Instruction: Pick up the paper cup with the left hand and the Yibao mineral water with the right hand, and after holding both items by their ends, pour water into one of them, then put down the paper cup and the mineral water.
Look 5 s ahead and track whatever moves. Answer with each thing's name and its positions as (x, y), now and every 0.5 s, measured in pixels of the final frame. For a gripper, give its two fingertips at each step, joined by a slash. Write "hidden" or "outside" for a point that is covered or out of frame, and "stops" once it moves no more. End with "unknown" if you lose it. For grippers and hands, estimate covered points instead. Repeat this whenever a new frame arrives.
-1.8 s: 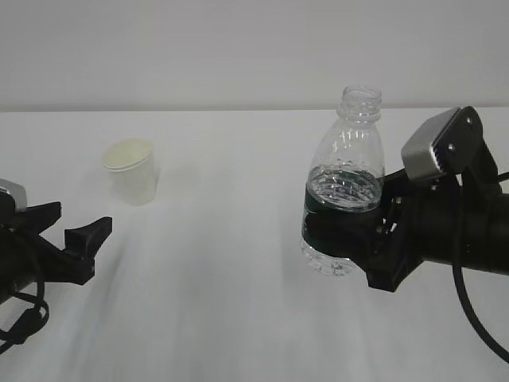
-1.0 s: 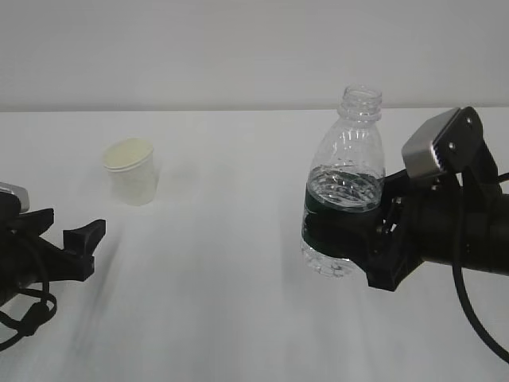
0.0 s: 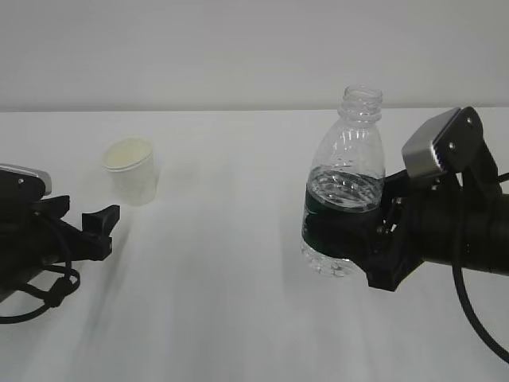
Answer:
robot's left gripper: (77, 204)/(118, 212) (86, 202)/(126, 209) (95, 204)/(133, 211) (106, 196)/(143, 203) (112, 196)/(148, 203) (113, 192)/(149, 198) (119, 193)/(154, 199) (127, 183)/(161, 189) (125, 182)/(159, 188) (131, 185)/(163, 193) (128, 182)/(160, 189)

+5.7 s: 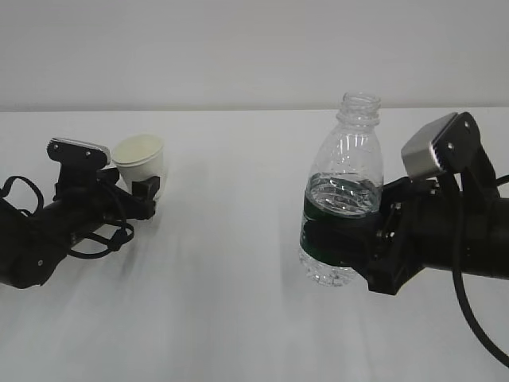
white paper cup: (141, 167) (141, 167) (141, 167) (141, 167) (141, 167) (142, 167) (141, 166) (141, 166) (141, 165) (145, 151) (149, 138)
robot's left gripper: (126, 175)/(159, 183) (127, 175)/(160, 182) (136, 168)/(167, 176) (137, 170)/(169, 177) (139, 168)/(169, 175) (141, 166)/(169, 173) (142, 167)/(167, 173) (143, 167)/(166, 172) (143, 166)/(166, 172) (147, 151)/(170, 158) (151, 137)/(174, 145)

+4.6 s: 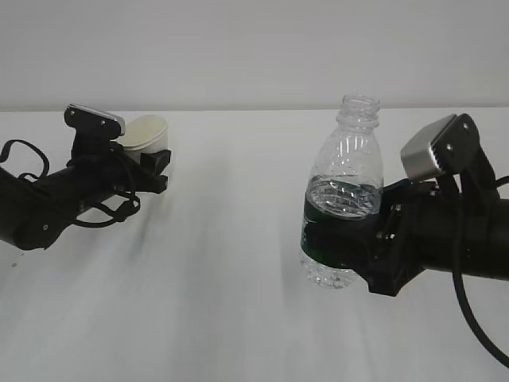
white paper cup: (146, 148) (150, 136) (169, 142) (182, 149) (195, 155) (205, 160) (211, 161) (240, 179) (250, 193) (247, 197) (246, 206)
robot's left gripper: (148, 148)/(171, 155) (155, 138)/(178, 147) (177, 145)/(197, 155) (194, 156)/(212, 167) (210, 156)/(223, 169) (220, 159)/(230, 173) (223, 162)/(232, 177) (257, 180)/(264, 198) (267, 189)/(272, 209) (262, 199)/(265, 219) (262, 206)/(263, 226)

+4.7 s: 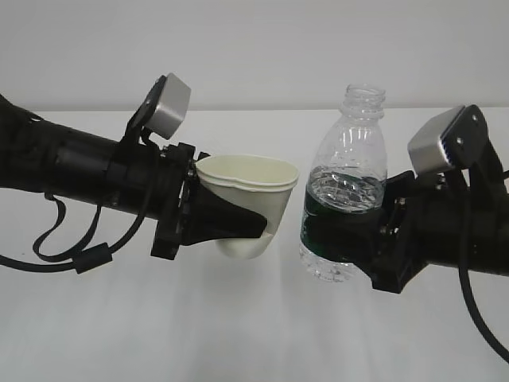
white paper cup: (247, 205) (245, 207) (247, 195) (249, 183) (260, 183) (266, 183) (266, 179) (265, 191) (265, 193) (266, 192) (275, 197)
clear water bottle with green label: (345, 189) (346, 189) (348, 179) (352, 165) (354, 149) (355, 143) (355, 144) (357, 146) (357, 146) (358, 145) (363, 138)
robot's left gripper: (262, 206)/(264, 226) (261, 209)/(261, 228) (264, 195)/(265, 215) (267, 183)/(270, 203) (275, 179)/(278, 203) (285, 180)/(288, 208) (284, 173)/(290, 206) (284, 172)/(290, 207) (285, 171)/(290, 202) (286, 170)/(291, 200) (307, 183)/(311, 215)
robot's right gripper: (311, 224)/(334, 200) (312, 225)/(334, 200) (315, 215)/(338, 190) (320, 202)/(345, 177) (323, 183)/(348, 158) (324, 182)/(350, 157) (326, 182)/(351, 157) (328, 184)/(353, 158) (328, 184)/(353, 158) (329, 185)/(354, 158) (338, 175)/(363, 145)

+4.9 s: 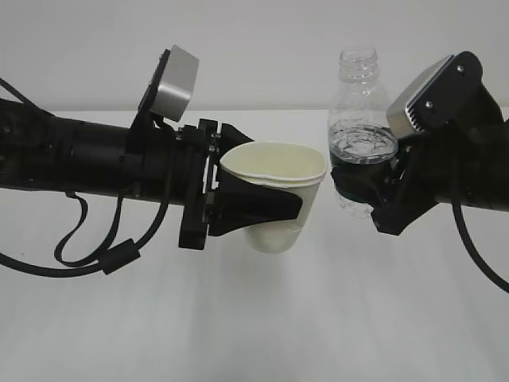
white paper cup: (273, 195) (282, 201) (292, 208) (290, 213) (290, 227) (291, 233) (292, 231) (294, 229) (296, 228) (296, 224) (296, 221)
clear water bottle with green label: (363, 138) (363, 140) (364, 143) (362, 129) (362, 126) (363, 128) (365, 131) (367, 136) (370, 141) stops
robot's left gripper: (297, 175)/(302, 206) (315, 187)/(320, 220) (314, 186)/(319, 219) (311, 193)/(315, 226) (309, 217)/(314, 248) (310, 214)/(315, 244) (312, 211)/(317, 242) (315, 208)/(319, 240) (318, 207)/(321, 240) (318, 202)/(322, 232) (316, 201)/(321, 231)
robot's right gripper: (338, 176)/(362, 147) (344, 178)/(367, 146) (346, 180)/(366, 144) (344, 163)/(364, 126) (345, 162)/(365, 125) (347, 163)/(365, 125) (348, 164)/(364, 124) (349, 165)/(363, 123) (357, 168)/(369, 126) (359, 169)/(370, 127) (359, 163)/(369, 120)

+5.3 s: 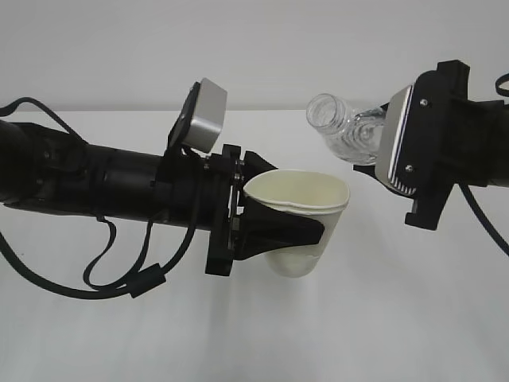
clear water bottle with green label: (371, 139) (371, 135) (371, 130) (372, 131) (372, 133) (372, 134) (371, 131) (371, 124) stops
robot's right gripper: (360, 164)/(369, 120) (363, 164)/(370, 120) (363, 152)/(369, 108) (365, 152)/(367, 108) (366, 151)/(366, 109) (368, 151)/(365, 109) (368, 147)/(364, 106) (368, 136)/(363, 95) (368, 135)/(362, 94) (365, 133)/(358, 92) (365, 132)/(358, 91)

